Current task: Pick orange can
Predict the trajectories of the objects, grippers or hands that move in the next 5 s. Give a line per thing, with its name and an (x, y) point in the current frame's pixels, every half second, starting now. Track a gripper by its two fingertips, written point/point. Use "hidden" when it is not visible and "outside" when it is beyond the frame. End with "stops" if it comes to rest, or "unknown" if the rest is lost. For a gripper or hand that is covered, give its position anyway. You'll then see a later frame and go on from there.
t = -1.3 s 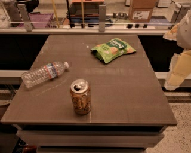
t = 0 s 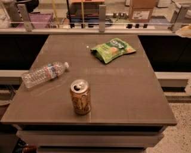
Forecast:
robot gripper: (176, 33)/(186, 91) (179, 40)/(190, 109) (175, 49)/(190, 123) (167, 54)/(177, 127) (160, 59)/(156, 129) (158, 60)/(149, 124) (150, 61)/(139, 122) (138, 62)/(128, 122) (127, 65)/(116, 122) (119, 68)/(105, 121) (110, 69)/(93, 119)

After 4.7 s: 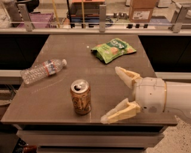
orange can: (81, 97) (81, 97) (81, 97) (81, 97) (81, 97) (80, 96) (79, 96) (81, 93) (87, 87) (88, 78) (89, 69)
robot gripper: (116, 69)/(101, 120) (107, 68)/(90, 118) (98, 68)/(81, 116) (90, 70)/(75, 112) (80, 78)/(71, 101) (78, 78)/(70, 99) (77, 79)/(69, 100) (78, 75)/(71, 96) (84, 68)/(77, 91) (84, 59)/(78, 82) (85, 49)/(79, 73)

